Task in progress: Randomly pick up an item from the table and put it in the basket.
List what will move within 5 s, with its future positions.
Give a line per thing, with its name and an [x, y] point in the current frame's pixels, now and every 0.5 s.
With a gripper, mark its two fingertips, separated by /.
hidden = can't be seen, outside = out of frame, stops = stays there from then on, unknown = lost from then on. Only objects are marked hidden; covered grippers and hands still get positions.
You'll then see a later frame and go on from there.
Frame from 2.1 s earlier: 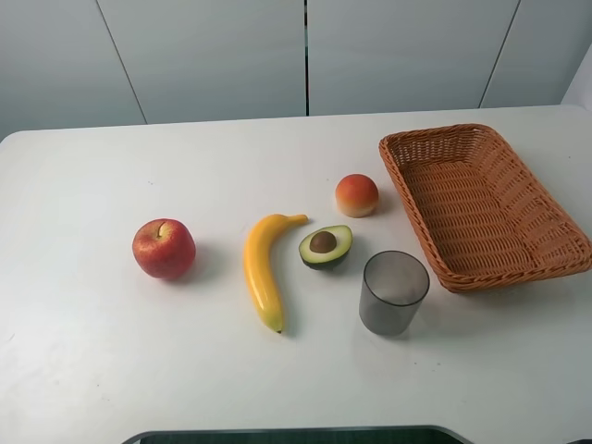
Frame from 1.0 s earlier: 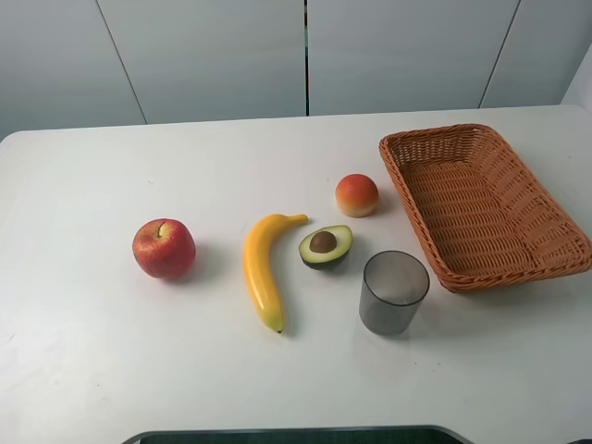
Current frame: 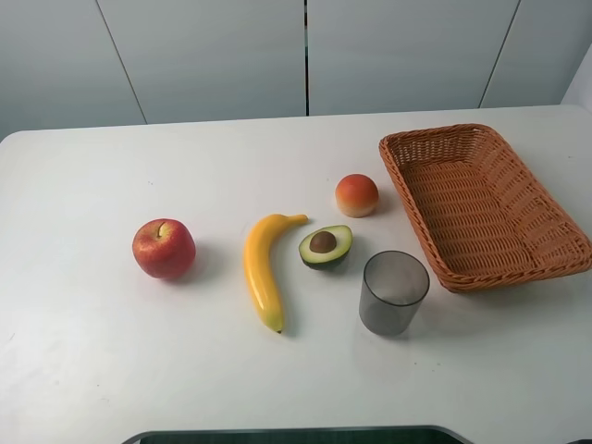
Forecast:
yellow banana: [263, 267] [263, 267] [263, 267] [263, 267] [263, 267] [263, 267] [263, 267] [263, 266] [264, 264] [286, 243] [349, 190]
black robot gripper: outside [416, 194]/[510, 166] [325, 213]/[414, 184] [170, 246]/[251, 215] [200, 255]/[270, 228] [216, 273]/[281, 247] [228, 281]/[287, 257] [245, 280]/[277, 265] [247, 278]/[274, 265] [266, 256]/[296, 243] [323, 200]/[356, 187]

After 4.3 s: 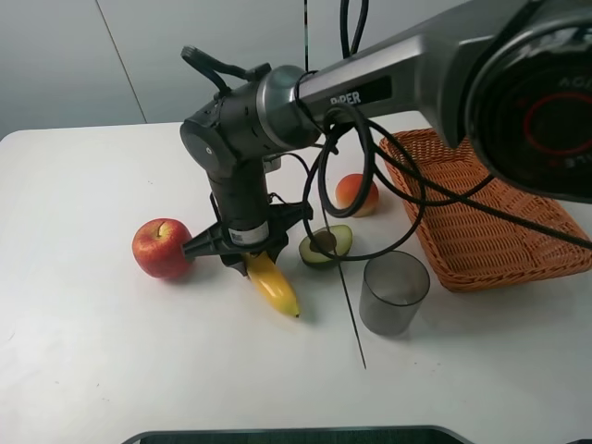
yellow banana: [264, 262] [326, 209] [388, 156] [440, 120] [447, 149] [455, 178] [461, 203] stops
black robot gripper: [245, 277]/[274, 264] [303, 220]/[335, 207] [360, 164]/[395, 151] [408, 125]/[448, 111] [417, 151]/[466, 138] [425, 178]/[484, 166] [433, 196]/[500, 185] [483, 182]/[554, 172] outside outside outside

